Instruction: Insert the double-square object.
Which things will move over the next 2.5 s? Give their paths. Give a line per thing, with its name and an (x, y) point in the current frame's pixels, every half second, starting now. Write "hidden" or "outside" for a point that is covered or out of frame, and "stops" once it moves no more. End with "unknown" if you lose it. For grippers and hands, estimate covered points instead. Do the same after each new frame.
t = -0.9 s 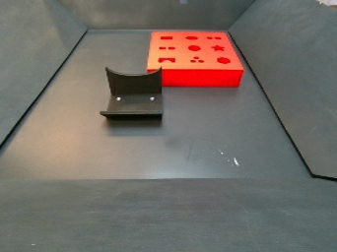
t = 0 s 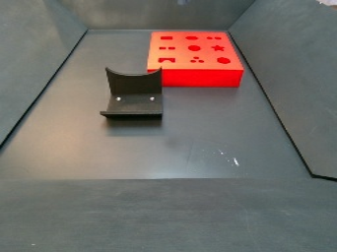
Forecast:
blue-grey double-square peg: (183, 2) (181, 6) (177, 11) (173, 14) (171, 17) (170, 23)

